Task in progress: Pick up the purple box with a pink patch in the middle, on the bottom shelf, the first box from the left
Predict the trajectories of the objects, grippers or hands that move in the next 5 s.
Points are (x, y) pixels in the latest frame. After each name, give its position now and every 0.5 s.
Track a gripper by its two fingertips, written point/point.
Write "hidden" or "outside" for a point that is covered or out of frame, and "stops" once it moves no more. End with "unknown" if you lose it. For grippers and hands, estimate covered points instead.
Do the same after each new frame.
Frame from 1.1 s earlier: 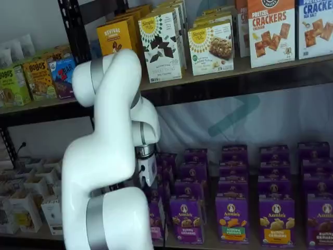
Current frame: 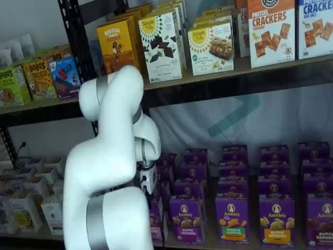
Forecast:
purple box with pink patch: (148, 218) (148, 218) (148, 218) (148, 218) (148, 218) (148, 219) (149, 220) (150, 219) (149, 218) (148, 208) (148, 197)
gripper: (149, 206)/(154, 191) (149, 211)/(155, 196) (150, 214)/(155, 200) (151, 213)/(154, 203) (151, 213)/(154, 204) (152, 211)/(154, 205) (153, 210)/(155, 205) (153, 210)/(155, 204) (150, 208)/(153, 202) (149, 197)/(152, 190) (150, 184)/(153, 178)

